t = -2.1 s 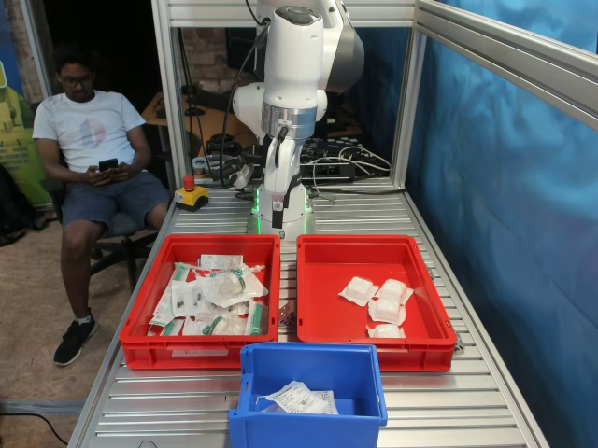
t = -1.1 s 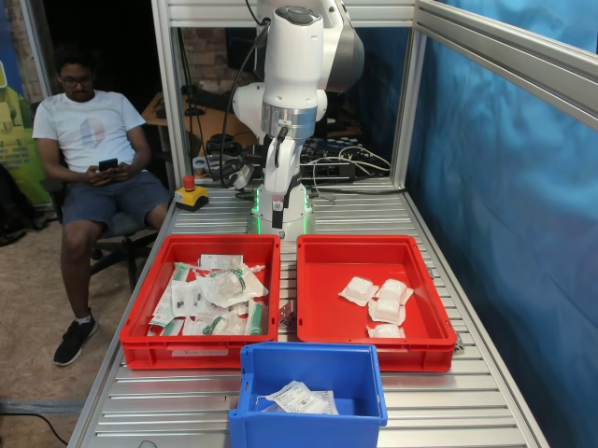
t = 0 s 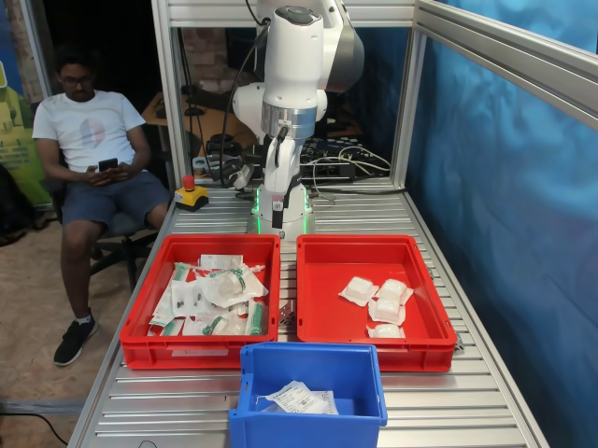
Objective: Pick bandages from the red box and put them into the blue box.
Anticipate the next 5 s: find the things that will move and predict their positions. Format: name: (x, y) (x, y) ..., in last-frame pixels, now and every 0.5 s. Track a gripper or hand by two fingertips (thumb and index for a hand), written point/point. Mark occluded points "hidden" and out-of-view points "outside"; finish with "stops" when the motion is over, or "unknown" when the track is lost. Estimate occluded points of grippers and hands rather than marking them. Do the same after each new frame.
gripper: (283, 201)/(276, 220) (283, 201)/(276, 220) (283, 201)/(276, 220) (283, 201)/(276, 220) (290, 203)/(284, 222) (327, 228)/(327, 250) (352, 254)/(358, 278) (354, 258)/(361, 282) (362, 265)/(371, 289) (373, 268)/(384, 294) (377, 265)/(390, 291)

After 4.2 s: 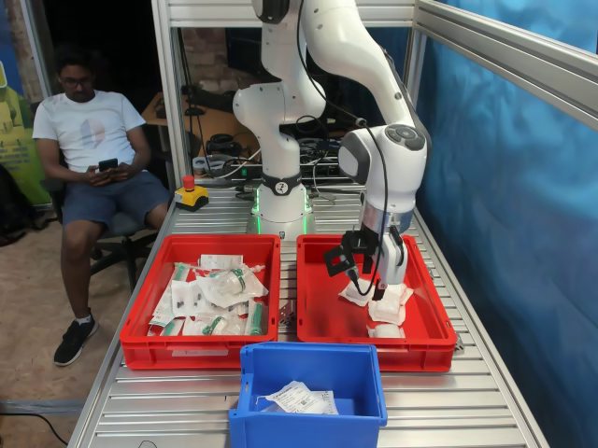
gripper: (366, 268)/(377, 293) (376, 267)/(388, 292) (378, 264)/(391, 290) (385, 266)/(400, 291) (385, 276)/(401, 301) (390, 274)/(407, 299) (395, 277)/(414, 299) (393, 277)/(412, 300) (391, 278)/(409, 301) (386, 280)/(404, 303) (386, 282)/(401, 302)

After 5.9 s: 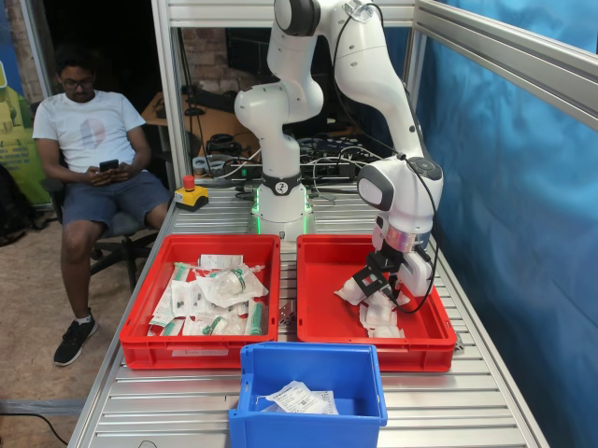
white packaged bandage: (383, 295) (374, 295) (361, 282) (346, 263) (330, 248) (307, 256) (290, 292) (280, 321) (289, 329) (295, 330) (297, 350)
black smartphone: (109, 167) (110, 168) (112, 164) (108, 125) (101, 77) (99, 76) (101, 83) (108, 116) (109, 119) (103, 124) (103, 126)
hand on the left: (99, 168)/(111, 175) (100, 168)/(111, 176) (99, 162)/(109, 169) (84, 164)/(91, 172) (64, 173)/(68, 183) (64, 173)/(68, 183) (68, 167)/(72, 174) (86, 133)/(91, 130) (95, 122)/(100, 119) (97, 115)/(93, 109) (95, 115)/(91, 109)
hand on the right: (120, 165)/(108, 172) (120, 166)/(110, 172) (121, 160)/(111, 167) (107, 124)/(104, 125) (89, 82)/(93, 74) (88, 80)/(93, 73) (95, 87)/(94, 81) (118, 116)/(99, 117) (119, 119)/(101, 121) (114, 124)/(96, 127) (114, 126)/(95, 128)
gripper: (391, 290)/(394, 294) (384, 292)/(385, 293) (369, 277)/(370, 279) (353, 253)/(353, 255) (336, 236)/(337, 238) (309, 246)/(309, 247) (295, 279)/(295, 281) (287, 309)/(287, 311) (297, 318)/(297, 320) (305, 318)/(305, 320) (305, 317)/(306, 321)

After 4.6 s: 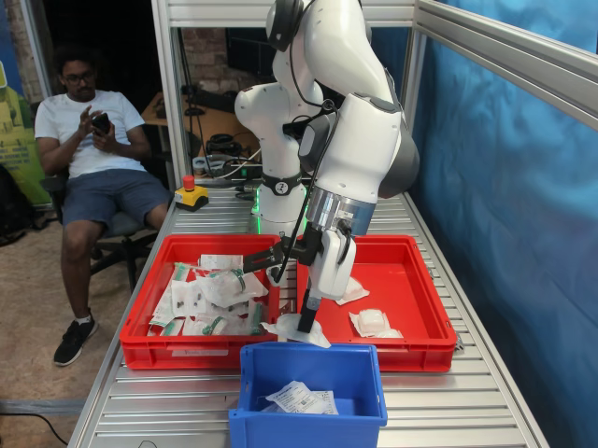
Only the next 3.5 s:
white packaged bandage: (296, 330) (297, 355) (298, 379) (299, 399) stops
hand on the left: (97, 114)/(92, 106) (94, 116)/(91, 109) (91, 117)/(91, 112) (89, 120)/(93, 116) (94, 126)/(100, 127) (94, 124)/(101, 127) stops
gripper: (305, 318)/(305, 320) (304, 315)/(306, 323) (304, 311)/(307, 327) (303, 308)/(307, 331) (307, 290)/(311, 311) (315, 243)/(317, 257) (293, 198)/(289, 215) (290, 175)/(287, 192)

